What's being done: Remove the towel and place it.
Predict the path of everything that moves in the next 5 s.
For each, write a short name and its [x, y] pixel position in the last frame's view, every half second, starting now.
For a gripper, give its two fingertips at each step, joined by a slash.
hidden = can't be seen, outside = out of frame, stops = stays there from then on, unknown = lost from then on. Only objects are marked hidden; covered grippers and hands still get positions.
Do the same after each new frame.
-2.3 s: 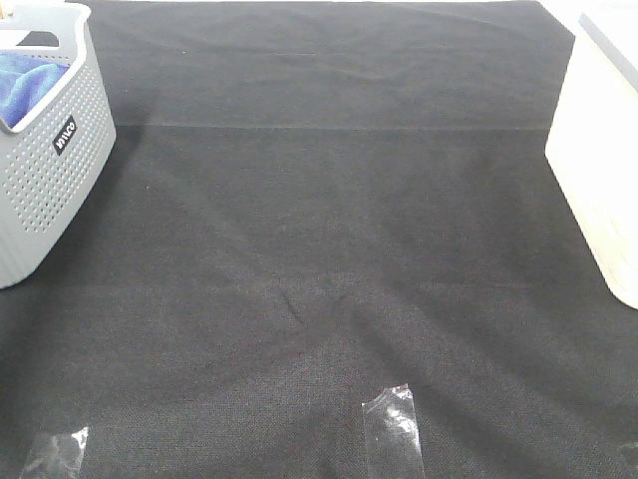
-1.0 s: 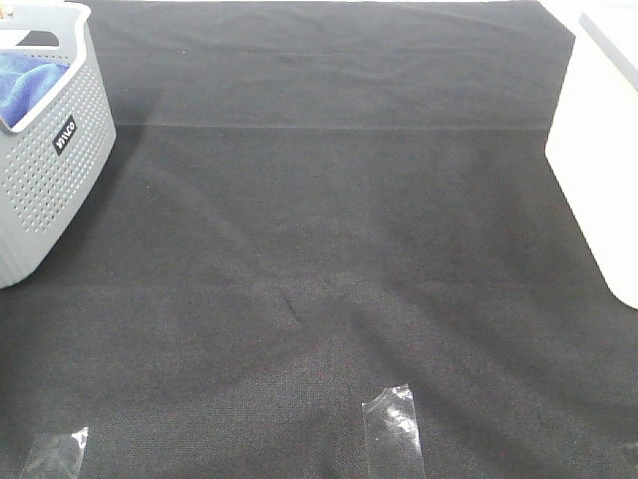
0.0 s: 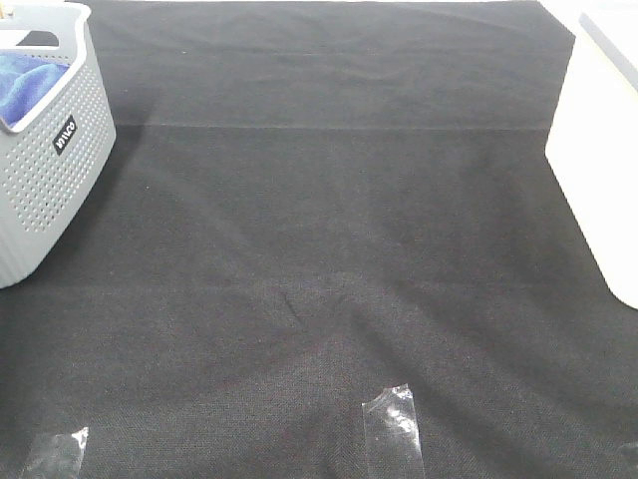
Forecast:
blue towel: [24, 88] [24, 84] [24, 60] [83, 56] [137, 74] [163, 89] [186, 96] [198, 101] [201, 100] [211, 106] [218, 107]
right gripper: outside outside outside outside [618, 224]/[636, 160] [531, 198]/[562, 131] [383, 178]/[416, 114] [290, 174]/[319, 119] [274, 175]/[316, 115] [283, 199]/[318, 148] [289, 192]/[307, 167]

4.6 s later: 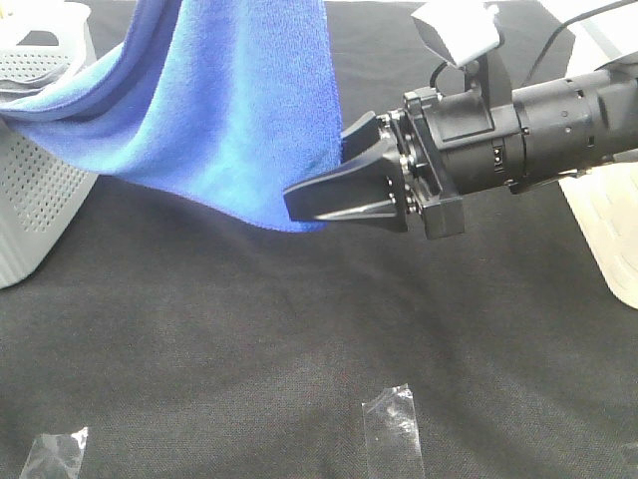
blue towel: [213, 108] [219, 107] [244, 93] [265, 100] [339, 88] [331, 95] [319, 94] [322, 77] [326, 67] [341, 69] [345, 76]
right gripper: [285, 203]/[319, 156] [290, 189]/[304, 169] [345, 140]/[348, 132] outside outside outside outside outside outside outside outside

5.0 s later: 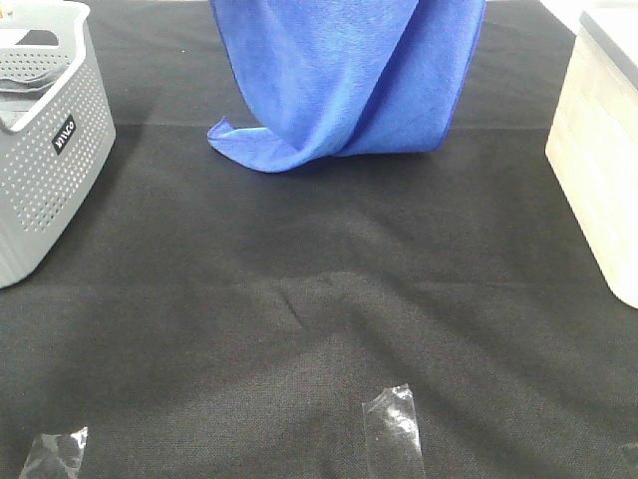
blue towel: [345, 76] [350, 74] [332, 83] [320, 93] [319, 112] [325, 171] [331, 247] [338, 322] [336, 338] stops

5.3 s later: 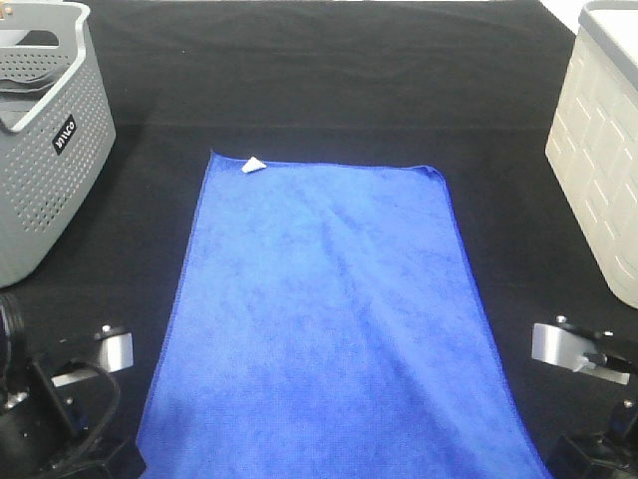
left gripper: outside outside outside outside [207, 247]/[130, 249] [213, 234]/[142, 237] [223, 212]/[163, 215] [232, 189]/[183, 194] [235, 182]/[190, 187] [250, 182]/[205, 186] [284, 189]/[244, 188]
right gripper: outside outside outside outside [518, 186]/[576, 201] [500, 182]/[557, 196] [470, 177]/[526, 189] [440, 171]/[495, 181] [423, 179]/[476, 187] [421, 179]/[471, 185] [397, 184]/[441, 179]

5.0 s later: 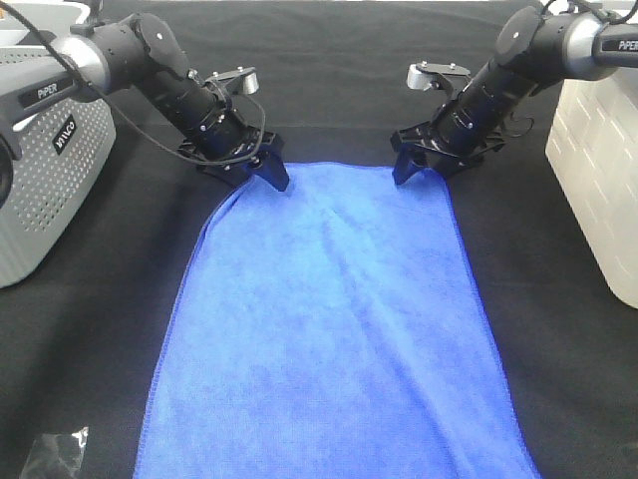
blue towel: [332, 338] [336, 332] [339, 326] [339, 316] [336, 304] [334, 307] [334, 313] [333, 319] stops
left gripper: [284, 189]/[244, 188] [271, 174]/[245, 175] [258, 159]/[247, 162] [260, 137]/[254, 141] [270, 110]/[266, 114] [276, 113]/[272, 116] [277, 121]/[273, 126] [273, 123]/[266, 126] [251, 102]/[229, 98] outside outside
right gripper: [397, 184]/[441, 179] [403, 154]/[435, 154] [408, 124]/[429, 130] [408, 101]/[420, 108] [403, 83]/[408, 89] [397, 95]/[400, 101] [393, 112]/[400, 118] [395, 116]/[416, 122] [410, 81]/[451, 74] outside outside

